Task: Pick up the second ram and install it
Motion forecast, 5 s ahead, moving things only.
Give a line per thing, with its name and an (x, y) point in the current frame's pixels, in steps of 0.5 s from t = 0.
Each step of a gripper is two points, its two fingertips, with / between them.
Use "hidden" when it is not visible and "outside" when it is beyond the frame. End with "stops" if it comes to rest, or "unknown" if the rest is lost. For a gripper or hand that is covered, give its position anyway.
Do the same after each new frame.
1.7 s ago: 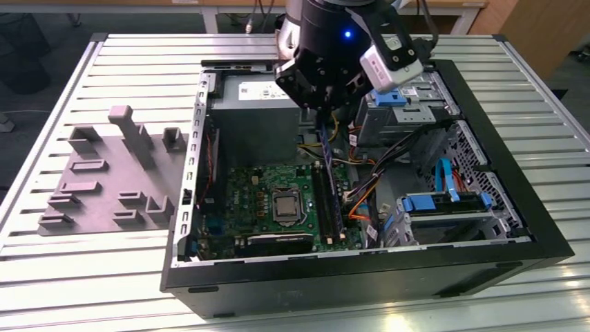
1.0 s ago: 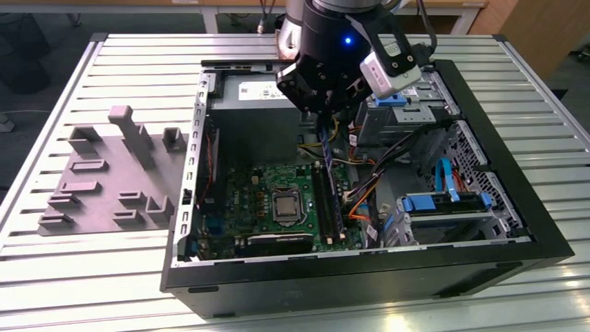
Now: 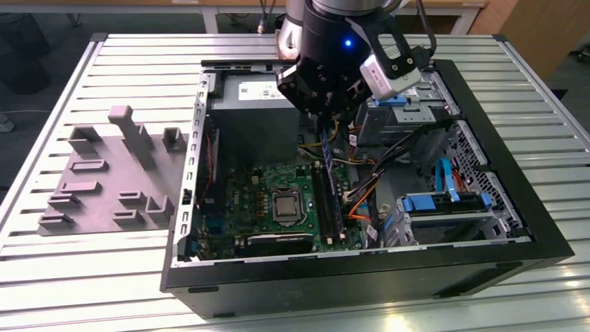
RAM stick: (324, 137) (324, 138) (324, 139) (324, 139) (325, 145) (325, 150) (325, 154) (325, 157) (325, 160) (324, 163) (324, 167)
gripper: (323, 135)/(320, 135) (323, 136)/(320, 136) (323, 136)/(320, 136) (323, 137)/(320, 137) (323, 143)/(320, 143) (323, 147)/(320, 147) (323, 150)/(320, 150) (323, 151)/(320, 151) (323, 155)/(320, 155) (323, 159)/(320, 159) (322, 162)/(320, 163)

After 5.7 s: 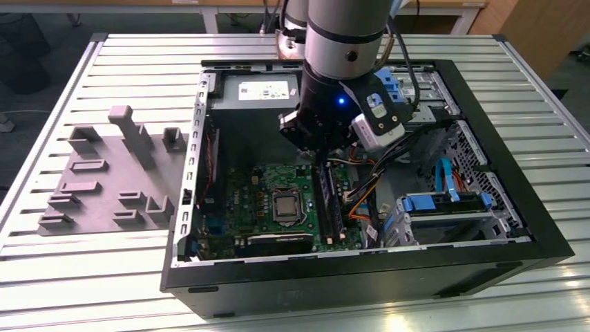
RAM stick: (324, 172) (324, 175) (324, 177) (324, 179) (323, 182) (323, 184) (322, 186) stops
gripper: (321, 167)/(319, 167) (322, 167)/(319, 167) (322, 171)/(319, 171) (322, 174)/(319, 174) (321, 177)/(319, 178) (321, 180)/(319, 180) (321, 182)/(318, 182) (321, 183)/(318, 183) (320, 184)/(318, 184) stops

